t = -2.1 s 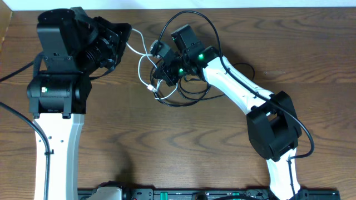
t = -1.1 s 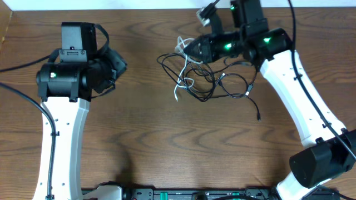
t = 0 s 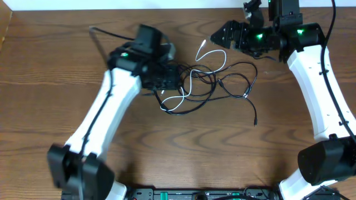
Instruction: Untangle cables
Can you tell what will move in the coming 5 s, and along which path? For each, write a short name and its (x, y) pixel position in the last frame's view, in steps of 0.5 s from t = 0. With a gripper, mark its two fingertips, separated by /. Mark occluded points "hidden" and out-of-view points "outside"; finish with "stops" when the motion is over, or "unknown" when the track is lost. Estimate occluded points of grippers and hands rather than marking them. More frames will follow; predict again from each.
white cable: (192, 79) (192, 79) (192, 79) (192, 79) (192, 79) (192, 79) (192, 78) (196, 67) (198, 51) (196, 47) (195, 47)
black cable bundle: (203, 88) (203, 88) (203, 88) (203, 88) (203, 88) (203, 88) (205, 87) (217, 82) (226, 78) (223, 81) (222, 80)
robot's left gripper: (167, 83)/(183, 83) (187, 88)/(203, 90) (195, 88)/(202, 89) (191, 87)/(198, 88) (193, 88)/(197, 88) (192, 88)/(194, 88) (194, 92)/(195, 92) (205, 56)/(206, 56) (208, 27)/(209, 27) (203, 27)/(204, 27) (201, 26)/(202, 26)
robot's right gripper: (212, 38)/(232, 47) (230, 39)/(252, 48) (233, 43)/(255, 52) (233, 45)/(255, 53) (233, 45)/(255, 54) (233, 45)/(255, 54) (233, 46)/(256, 54) (224, 57)/(248, 59) (212, 72)/(229, 74) (206, 71)/(215, 72) (199, 73)/(206, 70)

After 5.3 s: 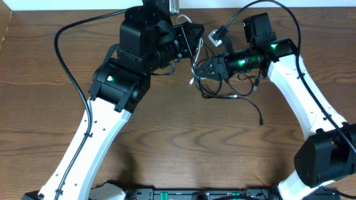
white cable: (194, 47) (195, 46) (196, 43) (201, 39) (185, 51) (177, 61) (182, 60) (184, 55) (185, 50) (188, 44) (196, 32)
black cable bundle: (221, 79) (221, 77) (221, 75) (223, 71) (216, 76) (211, 80) (211, 81) (211, 80) (211, 78) (211, 76) (212, 70)
robot's left gripper: (201, 28)/(202, 28) (203, 30)/(204, 30) (205, 32)/(206, 32) (204, 32)/(205, 32) (173, 29)/(173, 29) (182, 29)/(182, 28) (182, 31)/(183, 30) (183, 32)/(184, 31) (183, 32)/(184, 31) (185, 33)/(186, 33) (190, 36)/(190, 36)
robot's right gripper: (196, 72)/(201, 70) (200, 69)/(200, 68) (199, 65)/(199, 64) (202, 64)/(202, 64) (227, 65)/(227, 65) (197, 69)/(201, 68) (186, 74)/(190, 71) (187, 73)/(191, 70) (187, 70)/(191, 67) (186, 63)/(191, 61) (192, 54)/(195, 53)

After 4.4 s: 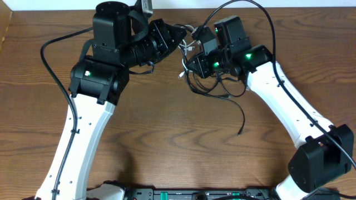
white cable: (187, 47) (194, 32) (202, 30) (171, 49) (156, 38) (144, 27) (117, 51) (105, 60) (101, 61) (105, 57) (110, 53)
black cable bundle: (211, 77) (211, 71) (217, 66) (223, 71) (234, 73) (242, 73) (239, 70) (232, 72) (224, 77) (220, 82) (216, 87)
robot's left gripper: (184, 33)/(185, 32) (188, 36)/(189, 35) (194, 35)/(195, 34) (149, 26)/(149, 25) (119, 11)/(119, 10) outside outside outside (96, 21)/(96, 20) outside outside
robot's right gripper: (187, 65)/(191, 63) (190, 55)/(194, 54) (200, 51)/(200, 51) (225, 65)/(225, 65) (265, 64)/(265, 64) (268, 70)/(268, 70) (257, 66)/(257, 66) (238, 66)/(258, 72) (223, 71)/(246, 74) (216, 85)/(239, 83) (221, 78)/(247, 80)

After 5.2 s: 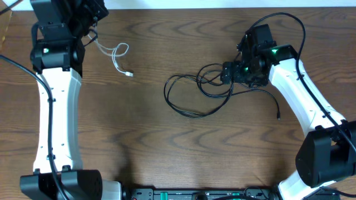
white cable: (111, 51) (105, 21) (92, 16) (76, 23) (79, 27) (79, 27) (75, 27) (67, 27) stops
robot's left gripper: outside outside outside (14, 17)/(39, 6) (40, 30)/(58, 23) (82, 22)/(104, 20) (76, 35)/(94, 34) (52, 22)/(76, 21) (69, 32)/(93, 28) (98, 42)/(122, 28) (149, 82)/(179, 79)
robot's right gripper: (221, 77)/(247, 79) (220, 72)/(245, 74) (221, 76)/(247, 78) (221, 77)/(246, 81) (221, 77)/(246, 82) (219, 75)/(245, 79) (219, 75)/(245, 79) (220, 75)/(245, 78) (220, 78)/(246, 81) (222, 74)/(248, 78) (248, 71)/(270, 84)

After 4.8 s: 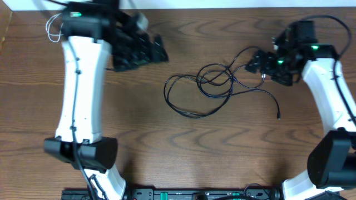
robot's left gripper: (140, 68)/(168, 61) (155, 97)/(182, 94) (138, 101)/(163, 94) (148, 93)/(171, 85) (147, 89)/(168, 82) (147, 97)/(164, 92) (156, 100)/(157, 100) (152, 88)/(153, 88) (137, 91)/(163, 83) (157, 114)/(178, 98) (160, 118)/(171, 106)
robot's right gripper: (246, 67)/(269, 78) (239, 76)/(260, 87) (235, 78)/(257, 88) stops

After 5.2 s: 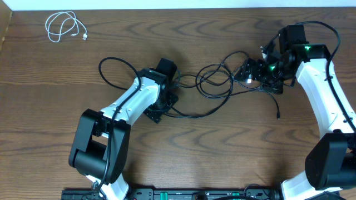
black cable bundle: (211, 89) (211, 89) (211, 89) (196, 84) (166, 100) (205, 66) (204, 69) (202, 72) (197, 74) (193, 73) (194, 73)
robot's left gripper: (158, 119)/(170, 106) (162, 120)/(168, 113) (164, 110)/(165, 109) (167, 66)/(168, 65) (173, 44)/(174, 43) (186, 26)/(186, 26) (198, 24)/(198, 23) (200, 27)/(200, 26) (195, 35)/(195, 34) (183, 24)/(183, 23) (180, 21)/(180, 20)
robot's right gripper: (235, 78)/(257, 88) (235, 78)/(257, 88) (235, 78)/(257, 88) (235, 78)/(257, 88) (235, 76)/(257, 87) (227, 78)/(246, 87) (209, 73)/(216, 75) (195, 74)/(200, 76) (203, 80)/(203, 80) (179, 85)/(192, 91) (163, 74)/(180, 85)

